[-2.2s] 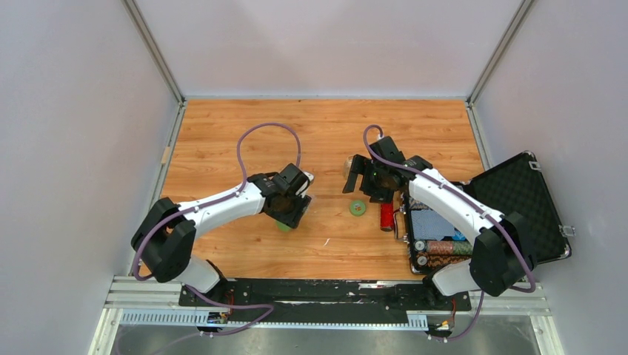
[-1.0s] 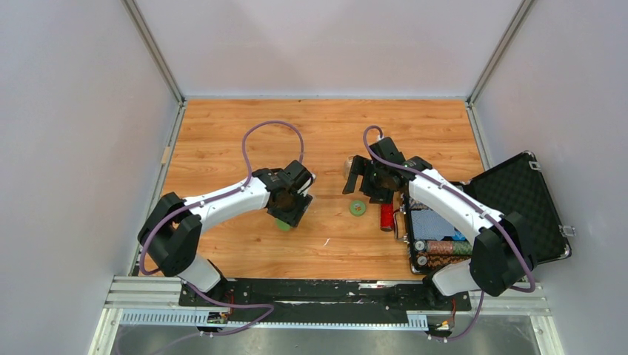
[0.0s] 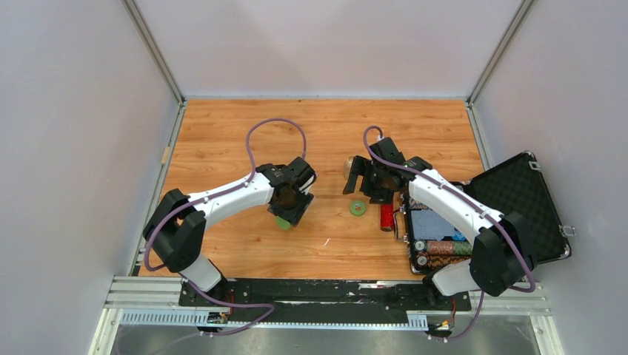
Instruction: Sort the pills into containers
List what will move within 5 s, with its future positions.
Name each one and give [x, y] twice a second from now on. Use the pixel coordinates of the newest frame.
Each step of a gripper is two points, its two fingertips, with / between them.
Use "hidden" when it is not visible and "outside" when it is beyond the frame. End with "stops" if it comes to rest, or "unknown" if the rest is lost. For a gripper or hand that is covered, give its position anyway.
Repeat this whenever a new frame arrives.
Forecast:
green pill bottle: [289, 213] [289, 213] [289, 212] [289, 212] [289, 211] [289, 211] [288, 211] [286, 209] [288, 192] [290, 161] [292, 132]
robot's left gripper: [282, 218]/[296, 225] [282, 218]/[296, 225] [282, 218]/[295, 225] [283, 218]/[296, 225] [283, 215]/[296, 223] [282, 216]/[295, 224] [281, 218]/[294, 225] [280, 213]/[293, 221] [278, 199]/[292, 206] [286, 157]/[301, 168] [297, 122]/[312, 137]

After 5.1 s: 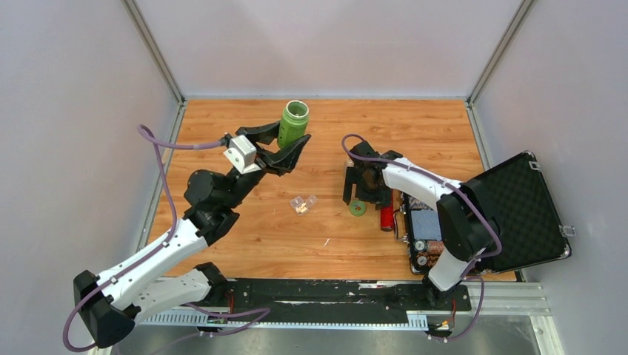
green pill bottle: [292, 125] [295, 132] [295, 140] [299, 151] [308, 165] [316, 176] [321, 185] [323, 188] [325, 195] [327, 194] [328, 189]
green bottle cap: [358, 207] [358, 207] [359, 204] [360, 197] hidden [350, 181] [345, 178] [343, 181] [343, 188] [342, 186] [340, 181]
robot's left gripper: [294, 118]/[310, 133] [299, 127]/[312, 143] [298, 136]/[311, 151] [302, 149]/[313, 164] [312, 161]/[322, 177] [320, 170]/[328, 186] [324, 181]/[329, 199] [327, 185]/[330, 203] [327, 191]/[329, 210] [327, 198]/[329, 215] [325, 189]/[330, 205]
robot's right gripper: [349, 203]/[376, 207] [349, 208]/[370, 210] [352, 209]/[367, 210] [357, 185]/[373, 187] [358, 176]/[372, 174] [347, 194]/[354, 188] [342, 184]/[350, 179] [338, 187]/[346, 182] [337, 195]/[345, 188] [335, 198]/[344, 192] [331, 182]/[342, 183]

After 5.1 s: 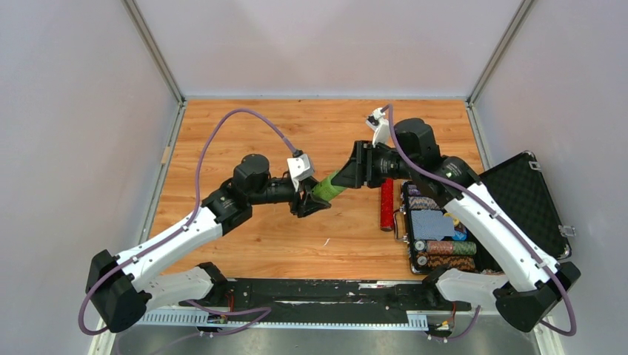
green pill bottle: [329, 188] [330, 182] [328, 174] [325, 176] [323, 183] [327, 184] [330, 178] [329, 176] [330, 185] stops
green bottle cap: [339, 179] [339, 171] [336, 163] [336, 168] [337, 174] [340, 175] [340, 170] [340, 168] [342, 177] [341, 180] [342, 183]
robot's left gripper: [327, 189]/[331, 205] [336, 186]/[338, 202] [333, 180]/[337, 196] [322, 173]/[329, 189] [323, 178]/[329, 196] [329, 186]/[331, 204] [326, 176]/[331, 192] [327, 172]/[333, 189] [332, 184]/[335, 202] stops
robot's right gripper: [332, 183]/[343, 181] [334, 179]/[341, 169] [329, 172]/[337, 163] [317, 163]/[340, 167] [332, 167]/[351, 158] [335, 185]/[345, 170] [330, 167]/[342, 168] [326, 153]/[349, 154] [334, 179]/[348, 161] [327, 177]/[338, 173] [320, 166]/[346, 174]

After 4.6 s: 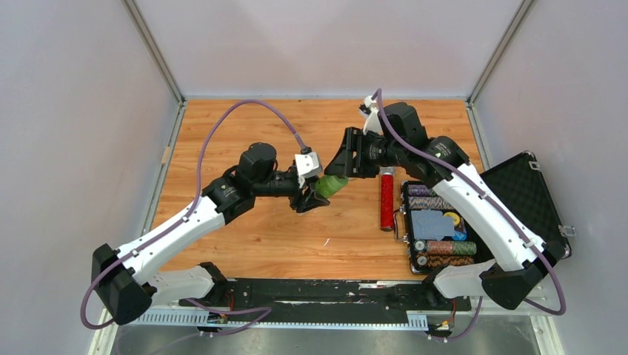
green pill bottle: [330, 185] [332, 190] [333, 193] [333, 189] [333, 190] [334, 199] [335, 192] [335, 193] [335, 195] [335, 197] [336, 191]
green bottle cap: [339, 179] [343, 184] [344, 187] [343, 184] [344, 184] [347, 192] [347, 187] stops
robot's left gripper: [326, 186]/[330, 203] [333, 185]/[336, 202] [334, 194]/[335, 211] [328, 191]/[332, 207] [332, 189]/[335, 205] [335, 200]/[336, 217] [332, 193]/[335, 209] [332, 191]/[335, 206] [334, 197]/[336, 214] [334, 199]/[335, 215] [331, 192]/[334, 208]
robot's right gripper: [326, 172]/[339, 174] [325, 170]/[350, 171] [335, 190]/[346, 181] [330, 179]/[344, 185] [332, 180]/[355, 176] [340, 194]/[348, 186] [337, 181]/[350, 184] [345, 168]/[369, 172] [343, 193]/[360, 185] [341, 198]/[350, 192] [337, 186]/[349, 190]

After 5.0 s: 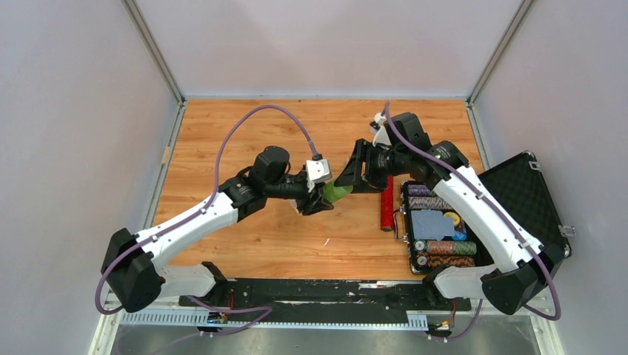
green pill bottle: [336, 190] [335, 188] [333, 197] [332, 201] [331, 194] [330, 189] [329, 194] [328, 196] [328, 188] [345, 183] [360, 194]
robot's left gripper: [331, 192]/[334, 207] [331, 188]/[334, 204] [332, 198]/[333, 215] [333, 200]/[333, 217] [329, 193]/[331, 209] [327, 187]/[330, 203] [329, 194]/[330, 211] [326, 196]/[328, 213] [326, 187]/[329, 204] [305, 162]/[322, 187] [263, 156]/[291, 165]
robot's right gripper: [337, 184]/[349, 189] [331, 177]/[356, 182] [336, 201]/[349, 187] [336, 202]/[345, 191] [331, 188]/[341, 186] [326, 166]/[350, 178] [330, 185]/[349, 176] [326, 188]/[336, 184] [317, 187]/[337, 187] [337, 181]/[353, 182] [353, 192]/[369, 193]

